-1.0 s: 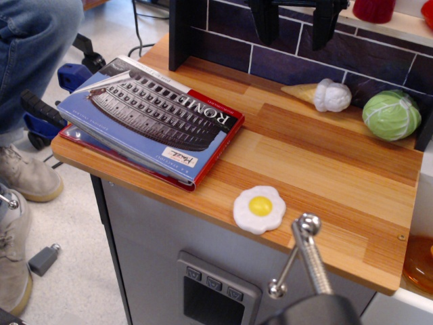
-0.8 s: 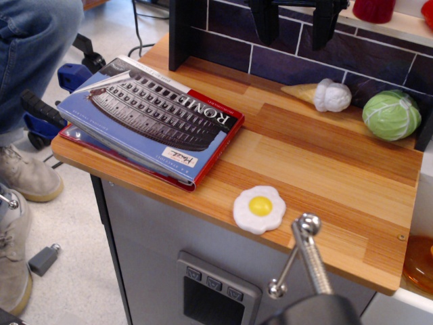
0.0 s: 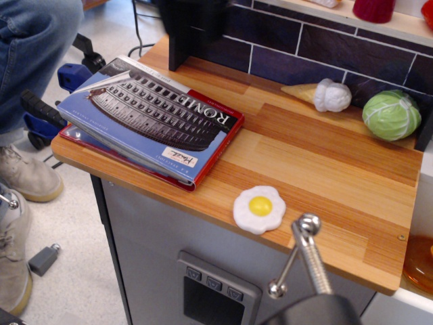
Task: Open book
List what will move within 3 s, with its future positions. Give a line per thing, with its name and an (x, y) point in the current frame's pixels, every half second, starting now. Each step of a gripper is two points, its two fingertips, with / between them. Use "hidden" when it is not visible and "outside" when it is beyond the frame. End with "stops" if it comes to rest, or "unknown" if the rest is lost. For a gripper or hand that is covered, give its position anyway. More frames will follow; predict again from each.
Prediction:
blue and red Rome book: (150, 123) (150, 123) (150, 123) (150, 122) (150, 121) (156, 114) (164, 107)
black robot gripper: (175, 35)/(212, 41) (103, 43)/(135, 51) (95, 69)/(124, 76) (99, 73)/(132, 82) (99, 70)/(134, 79) (121, 42)/(157, 48) (156, 7)/(190, 10)

